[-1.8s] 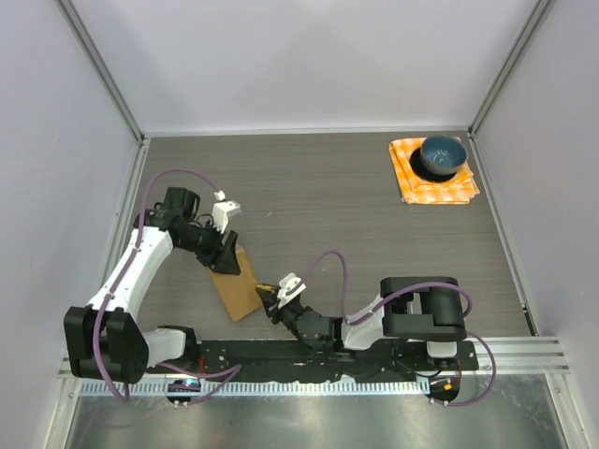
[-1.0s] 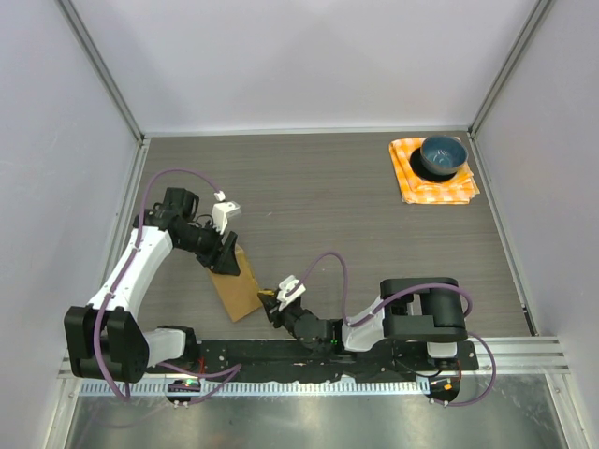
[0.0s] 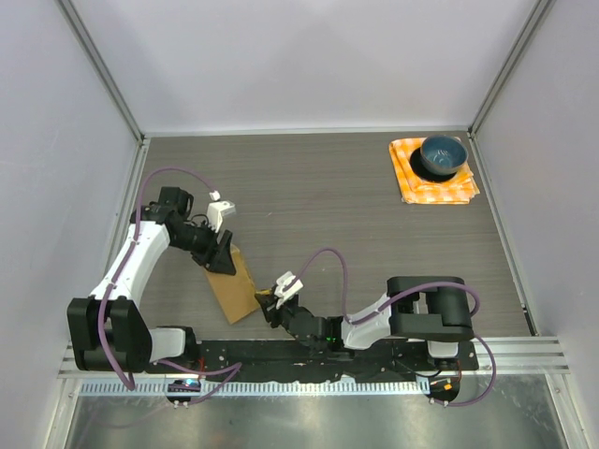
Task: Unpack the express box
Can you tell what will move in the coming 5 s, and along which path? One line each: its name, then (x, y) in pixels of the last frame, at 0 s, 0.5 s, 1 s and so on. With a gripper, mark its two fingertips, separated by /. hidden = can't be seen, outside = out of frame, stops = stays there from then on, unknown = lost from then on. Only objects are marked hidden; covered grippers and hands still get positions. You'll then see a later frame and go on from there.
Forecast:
brown cardboard box: (231, 284) (230, 286) (226, 281) (229, 259) (226, 260) (228, 261) (230, 265) (232, 264) (233, 263) (233, 266) (230, 274)
yellow utility knife: (265, 294) (263, 294) (261, 290) (262, 273) (259, 280) (261, 281) (263, 282) (264, 280) (265, 278) (267, 281) (267, 288)
robot's left gripper: (225, 262)/(235, 270) (224, 263)/(234, 271) (219, 262)/(231, 269) (222, 237)/(234, 247) (220, 240)/(230, 252) (223, 241)/(233, 253) (225, 246)/(235, 258) (227, 245)/(236, 256) (226, 244)/(236, 256) (226, 245)/(236, 256) (225, 255)/(235, 265)
robot's right gripper: (259, 299)/(263, 295) (259, 300)/(263, 297) (253, 301)/(258, 298) (252, 330)/(252, 330) (291, 319)/(303, 307) (283, 316)/(306, 290) (257, 291)/(282, 265) (253, 291)/(274, 265) (261, 278)/(265, 273) (259, 276)/(263, 272) (261, 289)/(266, 286)

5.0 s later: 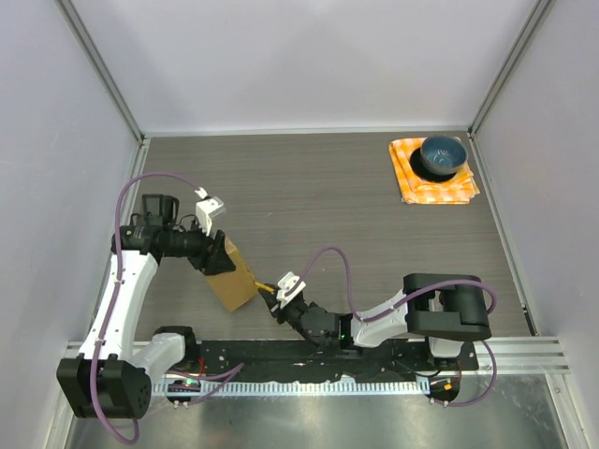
brown cardboard box: (230, 274) (231, 278) (247, 257) (265, 254) (271, 266) (264, 273) (258, 275) (253, 277) stops
yellow utility knife: (267, 288) (267, 299) (297, 282) (322, 270) (323, 262) (313, 253) (307, 242) (309, 233) (330, 232) stops
robot's left gripper: (225, 255)/(235, 265) (223, 257)/(234, 266) (219, 234)/(230, 249) (262, 231)/(270, 244) (260, 253)/(265, 269) (248, 263)/(252, 280) (222, 268)/(228, 293) (238, 258)/(240, 287) (248, 228)/(258, 258) (244, 244)/(255, 271) (242, 255)/(255, 282)
robot's right gripper: (261, 289)/(266, 285) (266, 305)/(271, 301) (294, 289)/(299, 285) (324, 271)/(330, 268) (323, 264)/(328, 262) (294, 261)/(298, 258) (282, 248)/(287, 246) (306, 237)/(311, 235) (325, 236)/(330, 235) stops

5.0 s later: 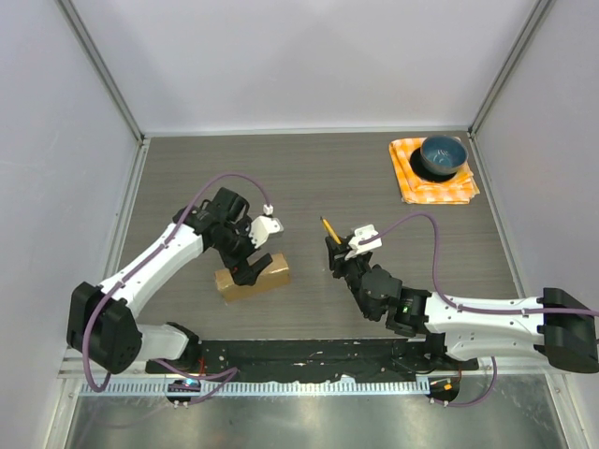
yellow utility knife: (332, 234) (330, 236) (321, 246) (321, 259) (310, 269) (304, 274) (305, 274) (303, 272) (300, 272) hidden hidden
robot's left gripper: (241, 255)/(254, 282) (247, 251)/(259, 277) (252, 269)/(258, 284) (240, 262)/(246, 277) (248, 271)/(253, 286) (248, 275)/(253, 291) (248, 276)/(252, 292) (248, 276)/(253, 292) (247, 277)/(252, 292) (241, 274)/(247, 289) (238, 275)/(245, 289)
robot's right gripper: (328, 238)/(333, 236) (327, 241)/(332, 239) (318, 251)/(323, 249) (318, 265)/(322, 263) (307, 276)/(311, 274) (302, 281)/(306, 279) (302, 280)/(306, 277) (301, 279)/(305, 277) (298, 279)/(302, 277) (286, 273)/(291, 271) (286, 279)/(290, 278)

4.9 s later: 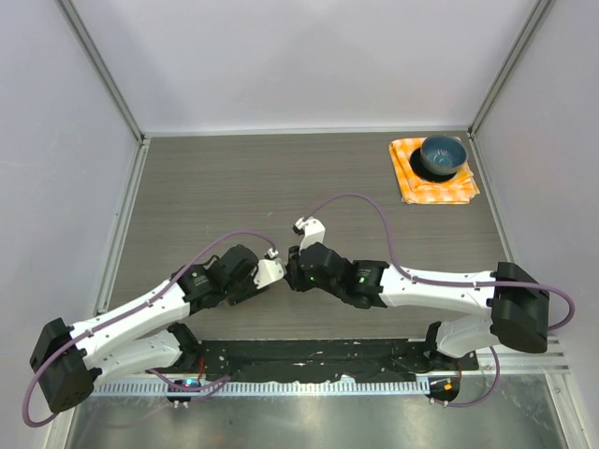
yellow utility knife: hidden (293, 284) (296, 280) (302, 279) (288, 277) (273, 289) (275, 292) (285, 272) (293, 224) (293, 226) (291, 231)
robot's left gripper: (238, 274)/(245, 289) (242, 276)/(249, 290) (246, 269)/(257, 293) (248, 256)/(264, 286) (258, 252)/(261, 293) (264, 269)/(260, 307) (264, 292)/(263, 294) (263, 277)/(263, 279) (268, 233)/(268, 234) (268, 238)/(268, 240) (265, 247)/(265, 249)
robot's right gripper: (284, 275)/(289, 274) (298, 305)/(302, 303) (300, 296)/(303, 294) (311, 299)/(315, 297) (301, 297)/(304, 294) (285, 306)/(287, 302) (286, 311)/(289, 307) (300, 282)/(315, 260) (314, 270)/(337, 242) (277, 258)/(295, 229) (263, 248)/(273, 228)

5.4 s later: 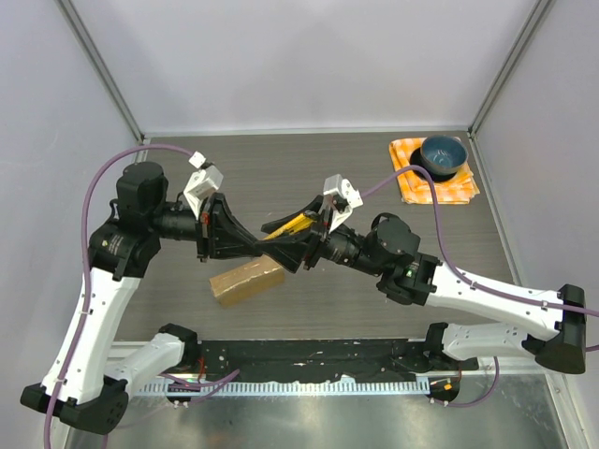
yellow utility knife: (289, 228) (288, 227) (288, 228) (291, 218) (290, 225) (287, 228) (283, 227) (296, 229) (310, 232) stops
robot's left gripper: (263, 249)/(263, 250) (263, 250)/(263, 252) (264, 246)/(263, 248) (265, 236)/(265, 238) (264, 245)/(264, 247) (264, 248)/(264, 250) (262, 246)/(262, 249) (235, 238)/(249, 271) (231, 245)/(245, 274) (235, 254)/(248, 280) (240, 259)/(252, 284)
robot's right gripper: (256, 242)/(262, 226) (255, 244)/(261, 229) (258, 245)/(266, 226) (272, 259)/(282, 232) (267, 248)/(273, 225) (259, 235)/(260, 225) (256, 236)/(257, 231) (281, 226)/(285, 222) (303, 234)/(307, 231) stops

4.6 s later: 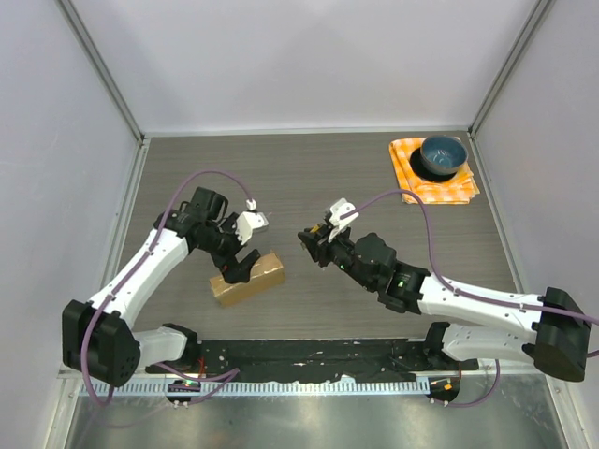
yellow utility knife: (312, 233) (308, 236) (291, 244) (291, 242) (289, 243) (287, 246) (286, 259) (289, 272) (306, 270) (313, 251) (291, 246)
robot's left gripper: (236, 253)/(249, 279) (241, 261)/(252, 287) (242, 274)/(248, 289) (242, 274)/(249, 289) (242, 274)/(249, 289) (242, 274)/(249, 288) (242, 279)/(249, 291) (243, 275)/(251, 286) (240, 274)/(247, 286) (243, 280)/(249, 293) (239, 275)/(251, 301)
robot's right gripper: (300, 233)/(304, 230) (297, 235)/(302, 232) (283, 240)/(287, 237) (283, 237)/(287, 236) (279, 239)/(283, 238) (276, 241)/(281, 239) (277, 256)/(282, 254) (278, 273)/(283, 271) (301, 264)/(306, 263) (302, 243)/(307, 242) (278, 244)/(283, 243)

